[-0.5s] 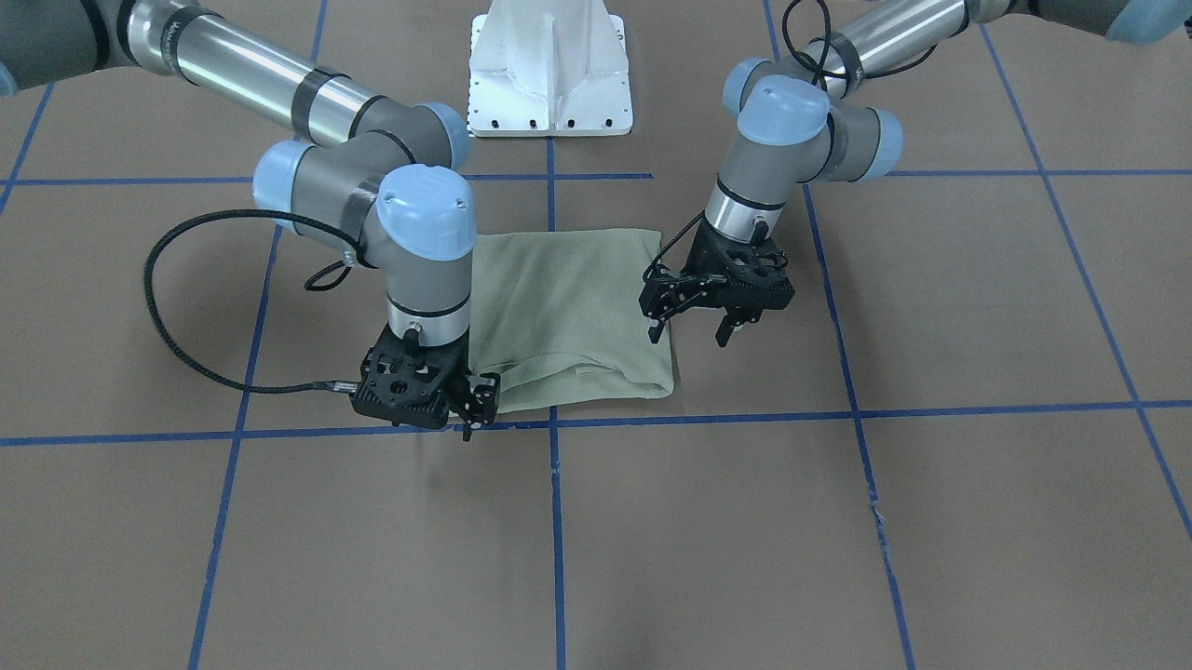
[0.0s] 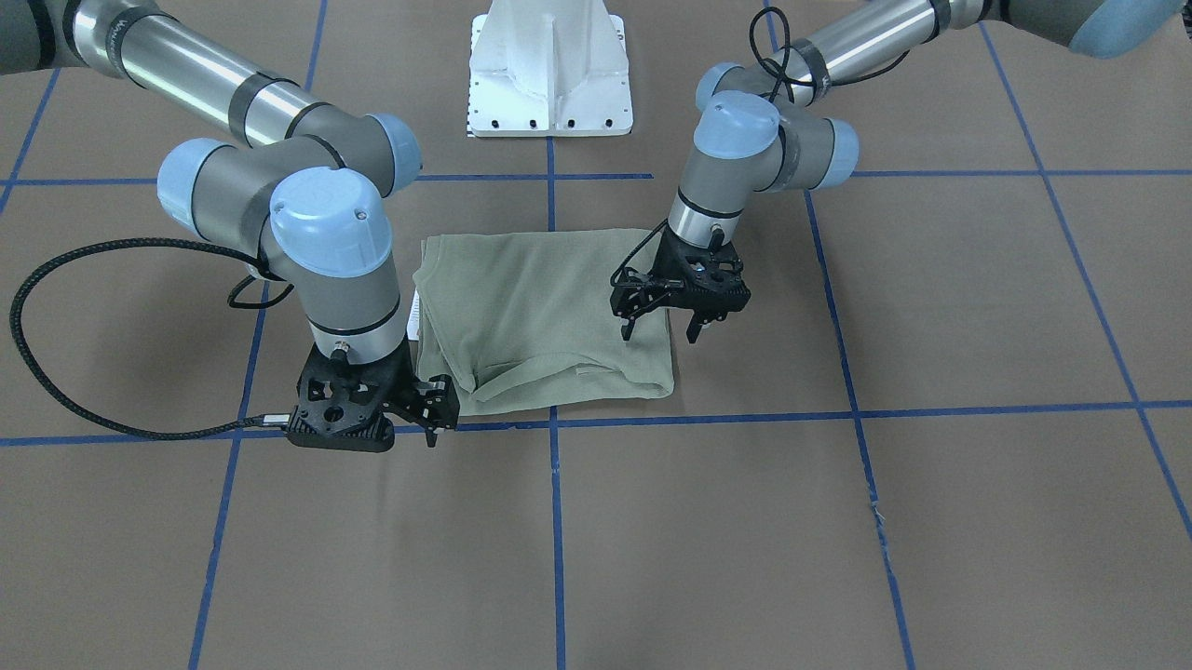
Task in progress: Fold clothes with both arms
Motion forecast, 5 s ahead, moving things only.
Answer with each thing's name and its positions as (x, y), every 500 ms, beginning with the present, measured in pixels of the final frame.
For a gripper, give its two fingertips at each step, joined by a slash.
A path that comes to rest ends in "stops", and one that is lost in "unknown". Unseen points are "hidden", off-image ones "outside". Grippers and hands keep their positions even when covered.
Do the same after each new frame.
olive green folded shirt: (546, 320) (572, 345) (596, 369) stops
robot's left gripper: (676, 342)/(616, 339) (688, 375)/(627, 376) (743, 417)/(680, 423) (786, 409)/(714, 406) (979, 369)/(889, 351) outside outside outside outside stops
robot's right gripper: (422, 443)/(342, 437) (421, 442)/(341, 436) (415, 437)/(335, 432) (332, 437)/(245, 441) (9, 436)/outside outside outside outside stops

